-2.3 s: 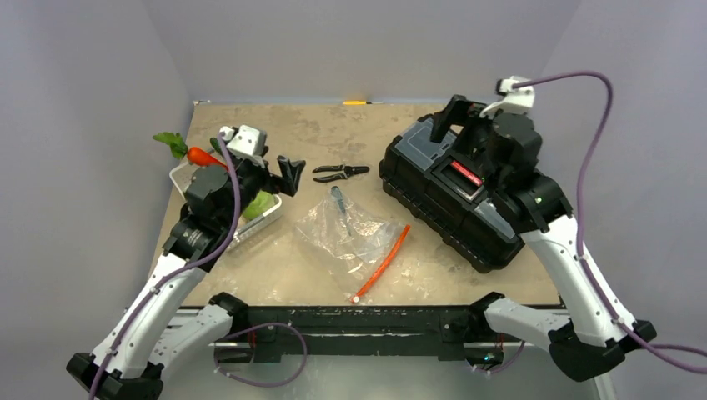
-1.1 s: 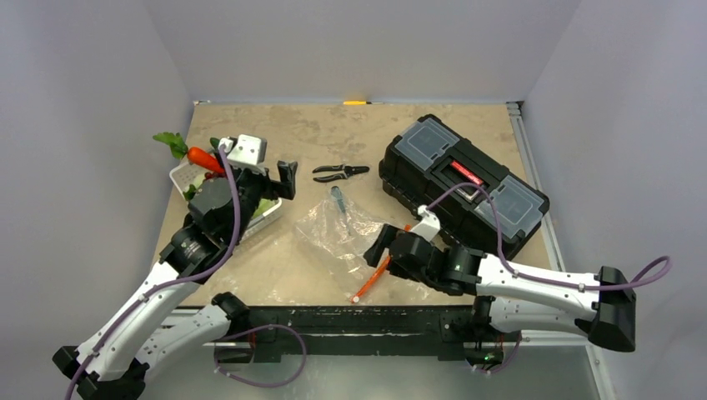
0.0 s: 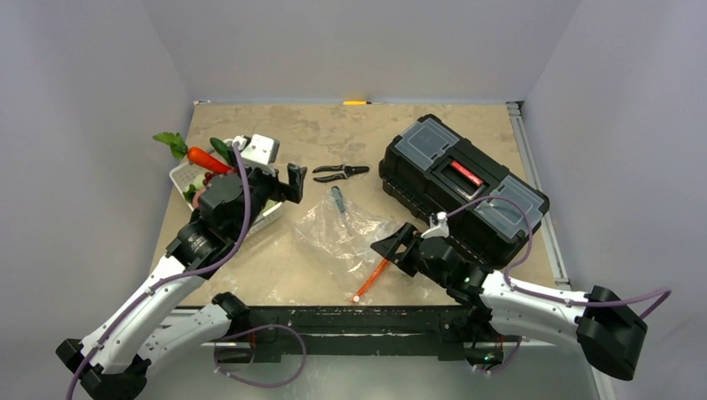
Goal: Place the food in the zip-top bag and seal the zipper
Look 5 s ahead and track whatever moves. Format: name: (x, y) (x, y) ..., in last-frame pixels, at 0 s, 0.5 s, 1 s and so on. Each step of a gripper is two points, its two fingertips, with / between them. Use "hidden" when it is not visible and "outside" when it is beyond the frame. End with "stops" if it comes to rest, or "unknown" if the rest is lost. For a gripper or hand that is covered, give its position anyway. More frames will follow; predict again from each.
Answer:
clear zip-top bag with orange zipper: (348, 241) (343, 239) (339, 233) (351, 219) (349, 211) (348, 205) (348, 203) (348, 201) (347, 201) (345, 205) (373, 212)
robot's left gripper: (268, 155)/(305, 167) (273, 158)/(308, 171) (289, 161)/(319, 178) (321, 173)/(344, 199) (332, 185)/(349, 208) (337, 192)/(339, 195) (329, 189)/(330, 190) (325, 186)/(326, 186) (324, 185)/(325, 186) (324, 185)/(325, 186) (298, 173)/(323, 189)
robot's right gripper: (372, 246)/(387, 257) (373, 248)/(380, 252) (359, 235)/(360, 235) (353, 198)/(354, 199) (349, 190)/(350, 191) (345, 190)/(348, 193) (353, 187)/(381, 200) (339, 197)/(367, 212) (338, 205)/(362, 217) (361, 204)/(363, 206) (385, 196)/(387, 196)

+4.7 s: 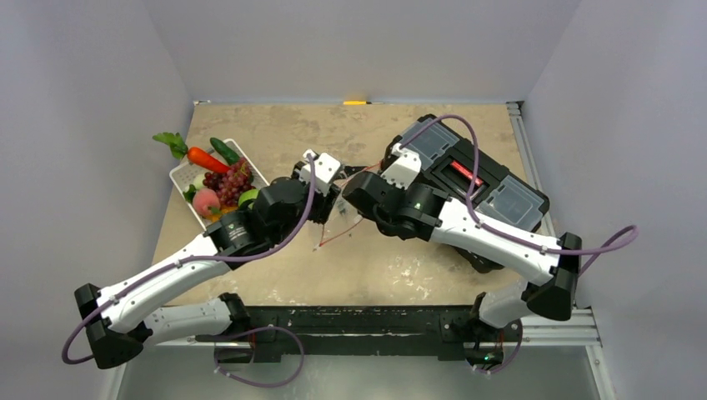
clear zip-top bag with orange zipper: (346, 209) (397, 215) (361, 238) (339, 240) (348, 238) (346, 238) (345, 237) (347, 235) (347, 235) (349, 230) (351, 225)
orange carrot with green leaves: (193, 154) (193, 154) (193, 154) (193, 154) (193, 154) (193, 154) (193, 154) (194, 154) (199, 156) (226, 158) (252, 160)
robot's left gripper: (319, 182)/(335, 193) (280, 168)/(309, 183) (271, 164)/(299, 176) (254, 170)/(285, 179) (217, 190)/(252, 182) (196, 186)/(225, 168) (181, 161)/(203, 141) (186, 153)/(199, 139) (192, 163)/(200, 152) (162, 144)/(172, 131) (261, 146)/(271, 147)
robot's right gripper: (368, 199)/(370, 200) (404, 196)/(406, 196) (351, 227)/(352, 226) (322, 228)/(323, 227) (330, 223)/(332, 222) (327, 223)/(329, 222) (326, 221)/(327, 220) stops

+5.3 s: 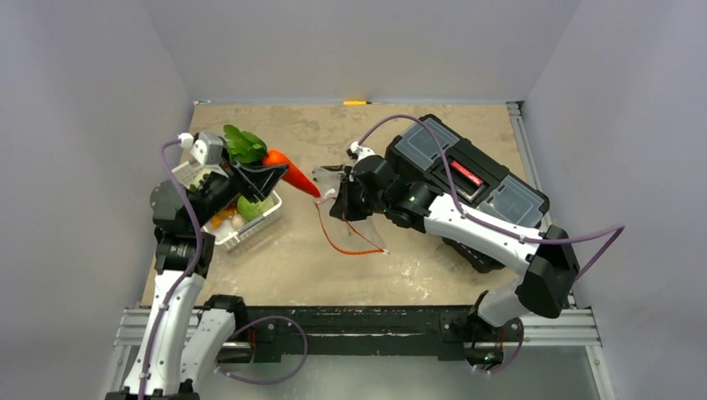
clear zip-top bag with orange zipper: (352, 222) (350, 224) (345, 218) (339, 208) (341, 204) (339, 197) (334, 192) (346, 205) (347, 224) (346, 232) (336, 232)
orange carrot with green leaves: (271, 161) (275, 172) (291, 179) (313, 184) (326, 191) (334, 209) (337, 223) (352, 237) (353, 248) (351, 254) (337, 254)
robot's left gripper: (275, 154)/(286, 163) (282, 164)/(291, 179) (299, 178)/(305, 194) (319, 181)/(326, 191) (333, 189)/(342, 198) (316, 187)/(336, 210) (308, 182)/(318, 189) (331, 203)/(332, 203) (328, 230)/(329, 230) (312, 230)/(312, 230) (309, 228)/(310, 228)
robot's right gripper: (331, 212)/(333, 212) (334, 208)/(335, 208) (332, 201)/(334, 201) (324, 187)/(325, 187) (328, 174)/(329, 175) (331, 173)/(332, 173) (332, 171)/(333, 172) (344, 171)/(346, 171) (339, 197)/(341, 196) (337, 194)/(338, 194) (339, 208)/(341, 207)

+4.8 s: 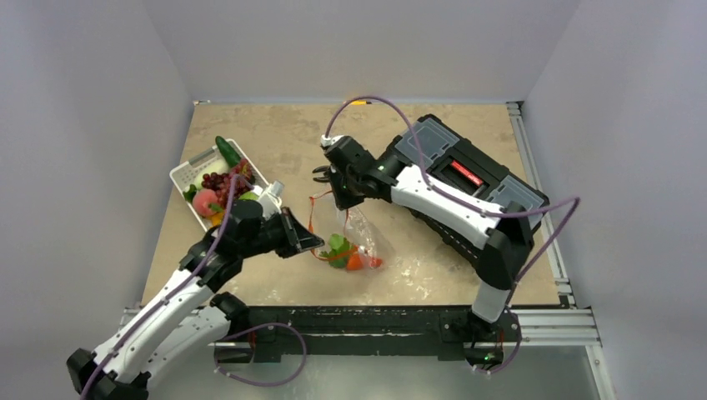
clear zip-top bag with orange zipper: (347, 233) (324, 232) (322, 231) (330, 226) (341, 223) (336, 224) (351, 220) (343, 218) (344, 223) (338, 229) (332, 226)
orange carrot with green leaves: (350, 256) (324, 253) (322, 251) (329, 243) (338, 237) (333, 239) (347, 234) (349, 243) (350, 246) (343, 249) (334, 251)
robot's left gripper: (322, 241)/(323, 241) (318, 238)/(319, 237) (285, 242)/(304, 235) (221, 234)/(254, 235) (215, 210)/(256, 214) (202, 211)/(238, 197) (215, 211)/(245, 196) (302, 212)/(322, 214) (330, 216)/(345, 217) (334, 214)/(335, 214) (328, 213)/(328, 213)
robot's right gripper: (339, 204)/(340, 203) (345, 194)/(346, 193) (339, 197)/(340, 197) (342, 200)/(343, 199) (347, 194)/(349, 194) (345, 198)/(347, 198) (359, 192)/(361, 192) (345, 193)/(347, 192) (340, 208)/(341, 208) (341, 215)/(343, 214) (342, 237)/(367, 224)

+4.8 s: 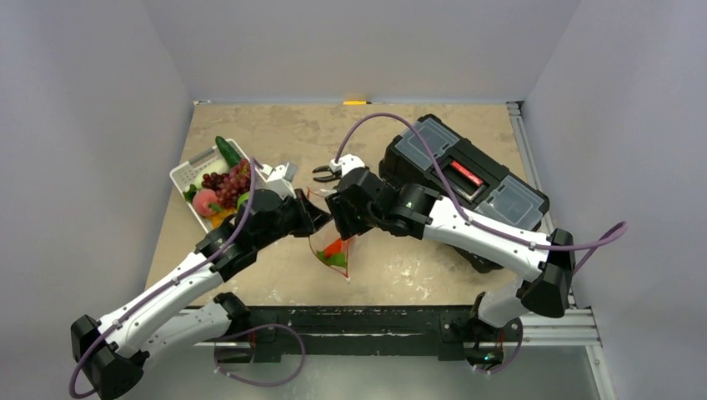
clear zip-top bag with orange zipper: (331, 233) (332, 219) (331, 219) (331, 217) (337, 234) (314, 234) (308, 237) (308, 238) (306, 219) (309, 232) (308, 238)
orange carrot with green leaves: (334, 253) (335, 250) (336, 249) (338, 248) (348, 248) (312, 239) (310, 243) (313, 248) (314, 227) (310, 241) (307, 246)
robot's left gripper: (330, 215)/(330, 215) (324, 214)/(325, 214) (323, 214)/(324, 214) (322, 214)/(322, 214) (299, 219)/(315, 210) (255, 223)/(281, 218) (241, 226)/(268, 218) (230, 235)/(252, 227) (259, 250)/(267, 231) (290, 243)/(297, 228) (296, 240)/(297, 239)
robot's right gripper: (338, 228)/(356, 217) (353, 269)/(375, 250) (339, 282)/(354, 261) (347, 262)/(351, 258) (356, 244)/(359, 242) (350, 233)/(352, 231) (345, 217)/(347, 215) (344, 239)/(346, 237) (344, 212)/(346, 210) (336, 232)/(338, 230) (329, 240)/(334, 236)

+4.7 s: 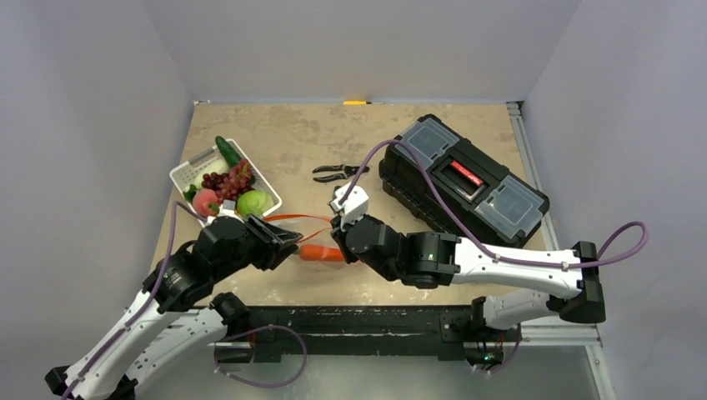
clear zip-top bag with orange zipper: (310, 239) (305, 237) (303, 238) (326, 233) (362, 228) (370, 233) (361, 238) (358, 237) (354, 235) stops
orange carrot with green leaves: (308, 249) (307, 244) (306, 245) (325, 234) (359, 226) (372, 234) (368, 242) (363, 241) (358, 240) stops
round green cabbage: (255, 203) (255, 203) (255, 203) hidden (255, 203) (255, 203) (255, 203) (256, 203) (256, 203) (255, 195) (282, 179)
robot's left gripper: (296, 245)/(301, 236) (294, 239)/(294, 239) (297, 242)/(297, 241) (303, 242)/(306, 240) (289, 219)/(316, 226) (236, 193)/(267, 184) (230, 201)/(261, 189) (237, 206)/(267, 196) (245, 205)/(267, 197) (248, 201)/(253, 199) (267, 173)/(274, 175)
robot's right gripper: (334, 232)/(336, 230) (313, 259)/(334, 237) (292, 230)/(309, 214) (333, 212)/(334, 211) (379, 201)/(380, 200) (365, 219)/(367, 218) (355, 218)/(357, 217) (353, 218)/(355, 217) stops

